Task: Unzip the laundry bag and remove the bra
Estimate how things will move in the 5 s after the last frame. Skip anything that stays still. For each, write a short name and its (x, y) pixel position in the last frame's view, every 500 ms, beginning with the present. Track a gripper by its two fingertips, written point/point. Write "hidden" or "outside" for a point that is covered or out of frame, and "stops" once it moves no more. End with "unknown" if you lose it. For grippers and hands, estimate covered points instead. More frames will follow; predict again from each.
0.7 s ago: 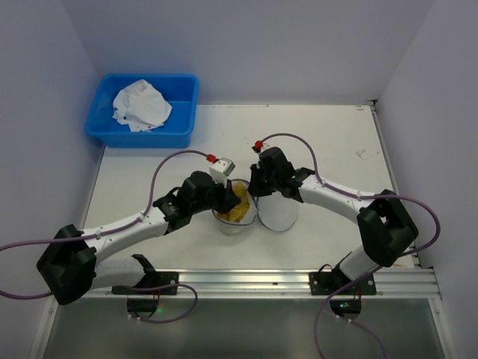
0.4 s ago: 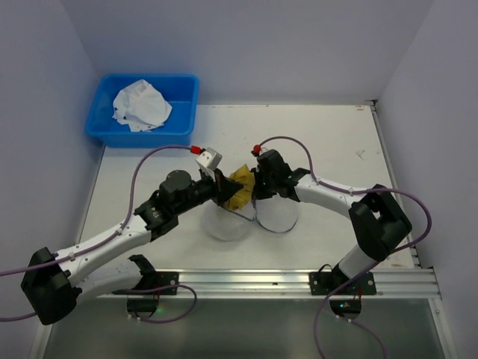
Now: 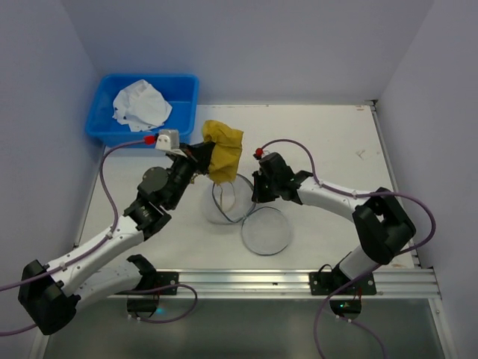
yellow bra: (223, 151) (170, 83) (168, 98) (174, 113) stops
round white mesh laundry bag: (246, 214) (248, 214) (249, 215) (247, 213) (247, 206) (245, 206) (242, 205) (242, 207) (256, 192) (257, 201) (251, 207)
robot's left gripper: (212, 140)/(212, 140) (153, 67)/(153, 67) (156, 86)/(156, 86) (158, 99)/(177, 91) (192, 168)/(210, 164) (193, 195)/(208, 192) (197, 204)/(203, 202) (199, 203)/(203, 202) (222, 194)/(222, 194) (241, 197)/(241, 197) (231, 201)/(231, 201)
robot's right gripper: (253, 198)/(253, 198) (253, 197)/(253, 197) (251, 199)/(251, 199) (250, 199)/(250, 199) (244, 189)/(252, 185) (277, 195)/(297, 199) (281, 208)/(295, 214) (281, 210)/(281, 210) (290, 181)/(290, 181) (256, 191)/(256, 191) (232, 211)/(232, 211)

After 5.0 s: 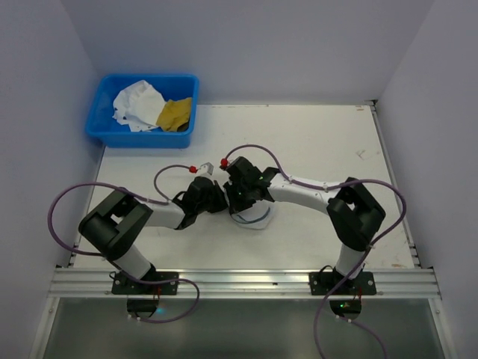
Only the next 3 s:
robot's left gripper: (231, 201)/(231, 201) (199, 203)/(215, 195) (177, 199)/(198, 190) (162, 180)/(186, 170) (119, 157)/(147, 146) (54, 167)/(90, 154) (54, 174)/(90, 160)
robot's right gripper: (232, 211)/(232, 211) (229, 217)/(229, 217) (222, 214)/(235, 209) (245, 167)/(269, 164) (355, 144)/(385, 153) (379, 171)/(410, 176) (377, 176)/(409, 179)

